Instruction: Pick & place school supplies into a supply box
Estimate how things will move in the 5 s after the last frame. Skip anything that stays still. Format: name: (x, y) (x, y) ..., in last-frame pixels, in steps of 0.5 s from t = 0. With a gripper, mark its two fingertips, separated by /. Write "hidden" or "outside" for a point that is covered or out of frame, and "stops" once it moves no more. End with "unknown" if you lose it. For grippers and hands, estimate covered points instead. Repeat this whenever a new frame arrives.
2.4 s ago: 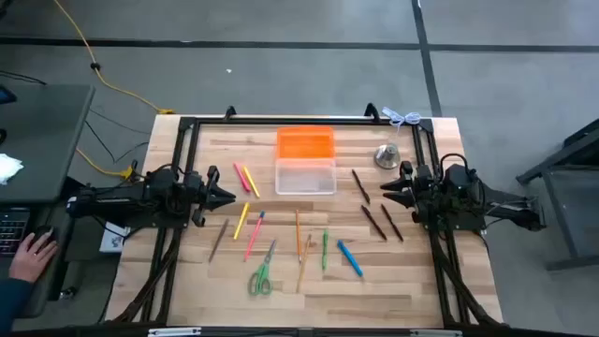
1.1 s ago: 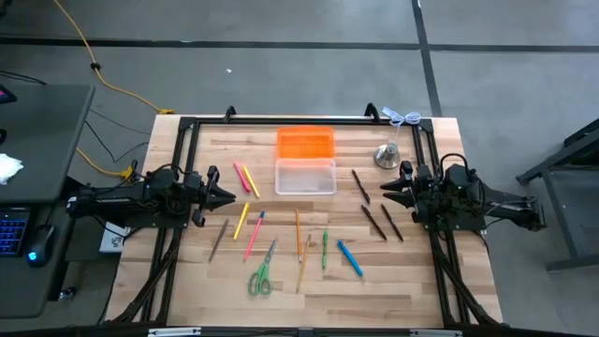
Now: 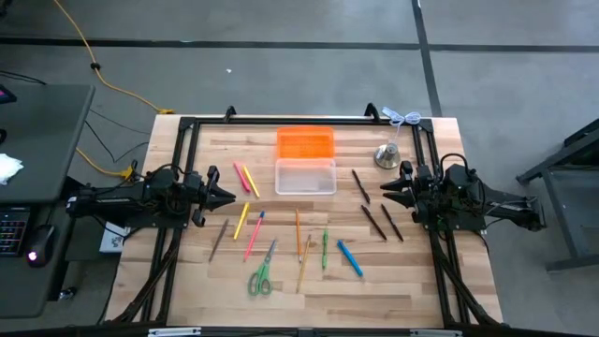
robot's right gripper: (382, 194)/(381, 188) (382, 194)/(381, 188) (383, 191)/(382, 185) (386, 184)/(385, 179) (385, 182)/(384, 176) (379, 182)/(378, 176) (373, 178)/(373, 172) (366, 177)/(367, 172) (360, 183)/(363, 178) (361, 189)/(365, 185) (362, 183)/(366, 180)

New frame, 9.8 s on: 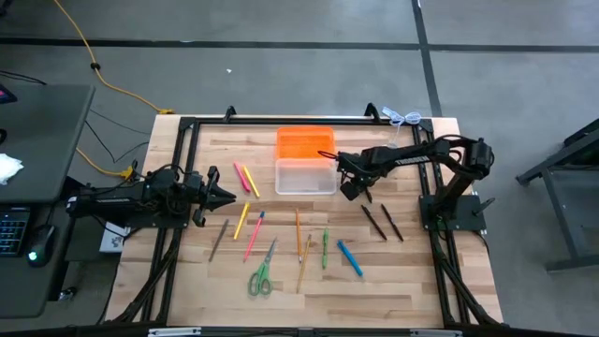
black pen: (363, 186) (363, 186) (363, 185) (360, 181) (355, 181) (348, 182) (350, 192) (336, 185) (320, 180) (316, 169) (305, 161)
robot's right gripper: (358, 186)/(363, 182) (360, 185)/(362, 184) (360, 183)/(361, 183) (357, 178)/(357, 178) (347, 174)/(347, 174) (344, 181)/(344, 180) (348, 191)/(348, 191) (334, 180)/(334, 179) (315, 179)/(315, 179) (312, 169)/(312, 168) (303, 159)/(304, 159)

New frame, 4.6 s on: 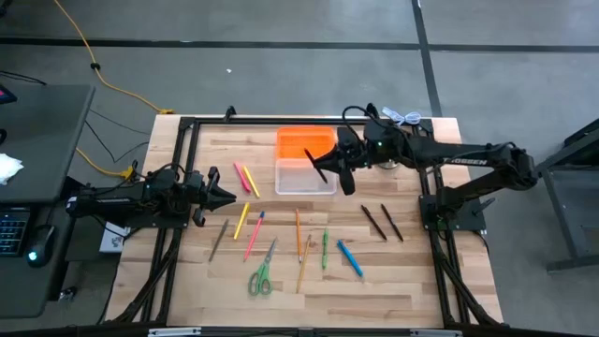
black pen: (316, 166) (301, 159) (297, 154) (299, 154) (302, 162) (303, 168) stops
robot's right gripper: (313, 164)/(313, 163) (298, 159)/(298, 159) (294, 154)/(294, 153) (296, 155)/(296, 155) (297, 163)/(297, 162) (298, 170)/(299, 169) stops

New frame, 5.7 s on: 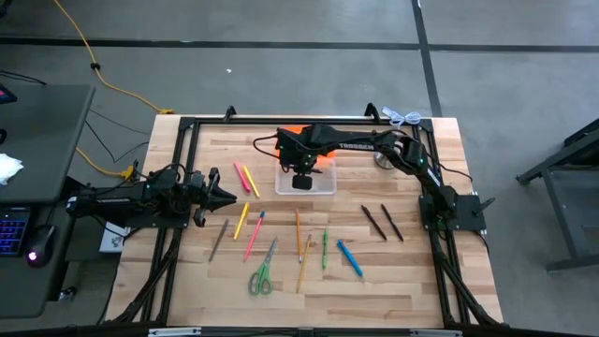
black pen: (302, 168) (304, 172) (305, 175) (306, 179) (305, 178) (306, 178) (305, 183) (305, 183) hidden hidden (305, 183)
robot's right gripper: (298, 170)/(298, 169) (298, 173)/(298, 173) (303, 177)/(303, 176) (302, 180)/(302, 178) (301, 181)/(302, 177) (301, 179)/(301, 176) (302, 177)/(302, 173) (301, 182)/(302, 179) (312, 195)/(312, 191) (318, 206)/(318, 201) (323, 221)/(323, 217)

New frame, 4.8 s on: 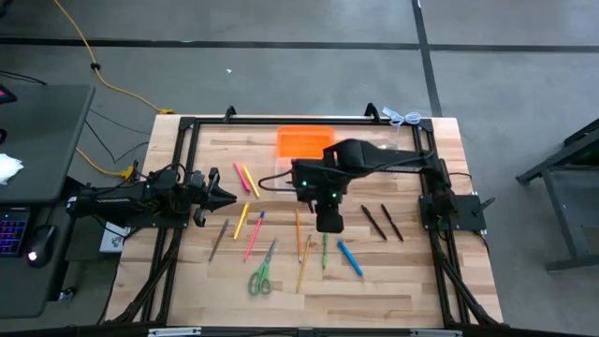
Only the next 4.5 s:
robot's right gripper: (321, 216)/(321, 212) (329, 229)/(329, 225) (351, 236)/(353, 232) (359, 251)/(360, 248) (358, 254)/(359, 250) (355, 254)/(357, 250) (352, 253)/(354, 249) (349, 253)/(350, 249) stops

